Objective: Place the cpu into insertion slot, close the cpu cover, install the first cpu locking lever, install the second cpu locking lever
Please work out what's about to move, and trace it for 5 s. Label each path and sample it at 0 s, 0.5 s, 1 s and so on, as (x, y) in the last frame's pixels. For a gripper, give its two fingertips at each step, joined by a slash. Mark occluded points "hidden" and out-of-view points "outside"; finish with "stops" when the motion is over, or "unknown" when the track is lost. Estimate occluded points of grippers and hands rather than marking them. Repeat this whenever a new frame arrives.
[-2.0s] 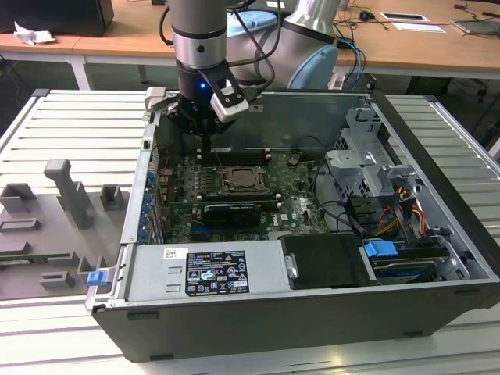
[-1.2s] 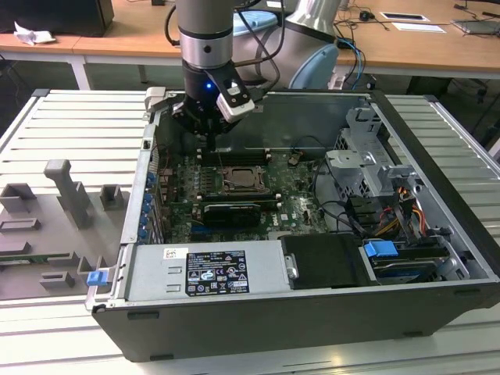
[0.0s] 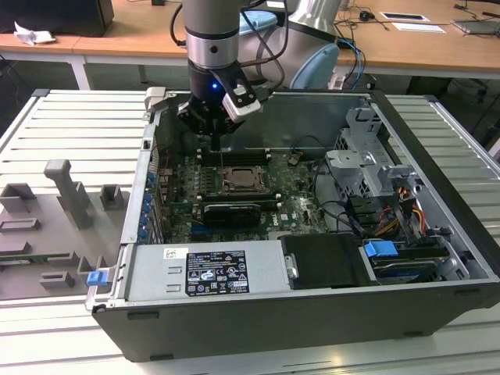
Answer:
thin metal CPU locking lever: (221, 157) (222, 157) (222, 157) (223, 157) (224, 157) (224, 157) (235, 159) (239, 159) stops
gripper: (216, 152)/(216, 152) (217, 152)/(217, 152) (218, 152)/(218, 152) (219, 152)/(219, 152) (220, 152)/(220, 152) (221, 152)/(221, 152) (222, 152)/(222, 152) (227, 153)/(226, 153) (227, 154)/(227, 154) (227, 154)/(227, 154) (231, 155)/(231, 155)

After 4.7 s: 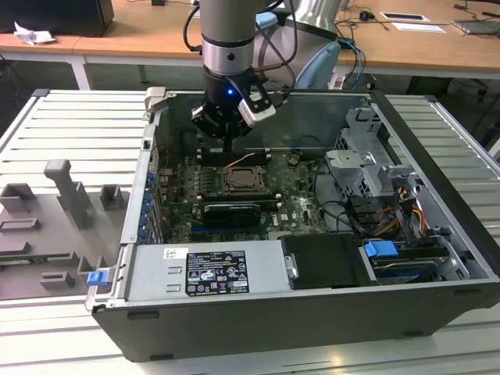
gripper: (229, 154)/(229, 154) (231, 155)/(231, 155) (232, 155)/(232, 155) (233, 155)/(233, 155) (235, 155)/(235, 155) (238, 157)/(237, 157) (240, 156)/(240, 156) (242, 157)/(242, 157) (245, 157)/(245, 157) (246, 158)/(246, 158) (248, 162)/(248, 162)

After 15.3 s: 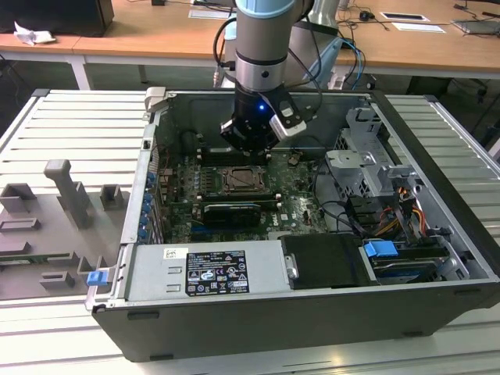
gripper: (253, 166)/(253, 166) (253, 164)/(253, 164) (254, 167)/(254, 167) (255, 176)/(255, 176) (256, 181)/(256, 181) (256, 181)/(256, 182) (253, 184)/(253, 184) (249, 184)/(248, 184) (244, 185)/(244, 185) (242, 188)/(242, 188) (240, 189)/(239, 189)

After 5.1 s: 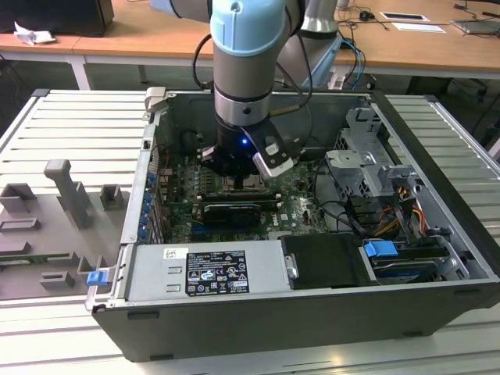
gripper: (239, 189)/(239, 189) (235, 189)/(235, 189) (230, 189)/(229, 190) (229, 192)/(229, 192) (225, 191)/(224, 191) stops

